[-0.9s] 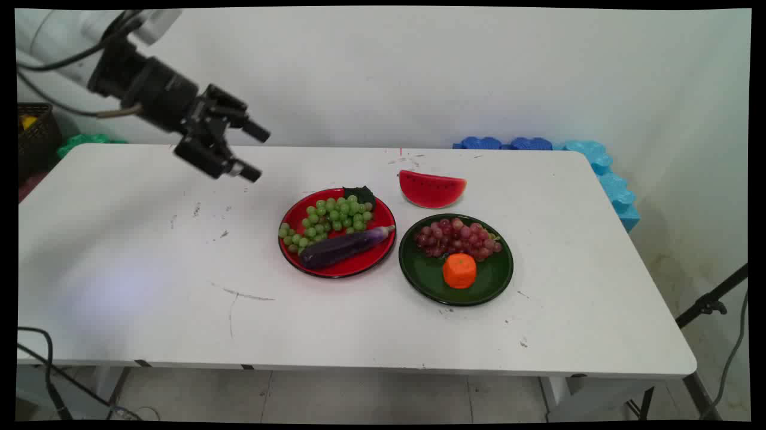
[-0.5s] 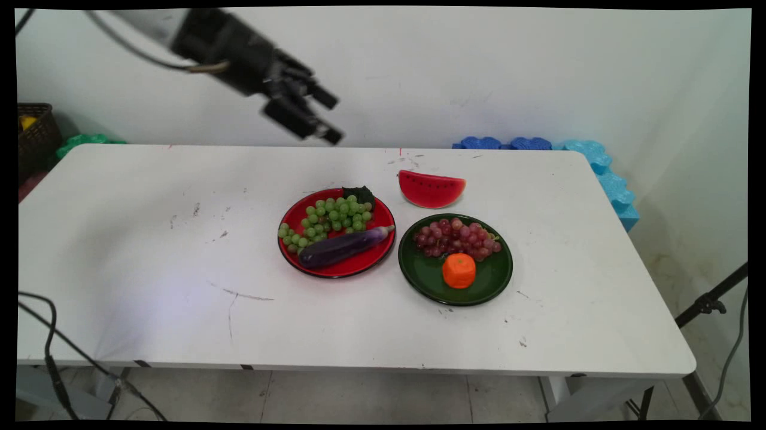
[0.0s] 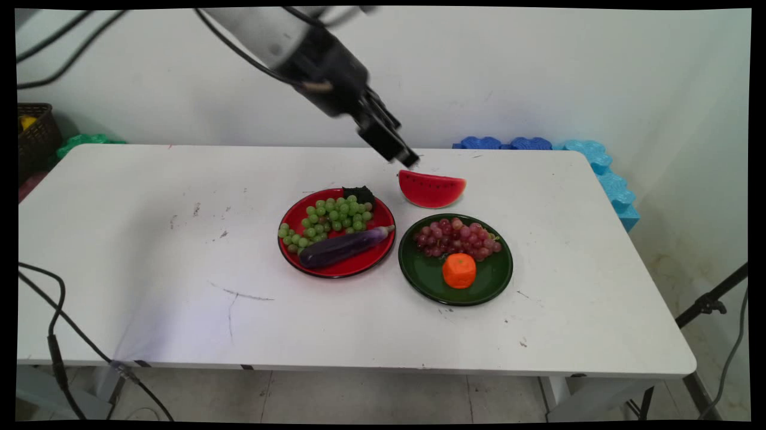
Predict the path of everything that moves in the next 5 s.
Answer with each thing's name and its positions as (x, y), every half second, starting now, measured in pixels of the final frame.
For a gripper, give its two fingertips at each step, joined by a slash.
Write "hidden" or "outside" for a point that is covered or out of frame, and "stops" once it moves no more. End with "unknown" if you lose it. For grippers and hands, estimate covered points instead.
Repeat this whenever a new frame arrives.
orange toy fruit: (460, 271) (460, 271) (460, 271) (460, 271) (460, 271) (460, 274) (462, 274) (458, 268) (434, 270) (395, 282) (378, 289)
black robot gripper: (414, 164)/(399, 128) (443, 221)/(427, 187) (456, 255)/(443, 223) (465, 277)/(455, 247) (469, 286)/(460, 256) (473, 289)/(462, 262) (475, 287)/(465, 262) (470, 278)/(461, 256) (443, 279)/(439, 257) (397, 295)/(403, 270) (376, 302)/(387, 277)

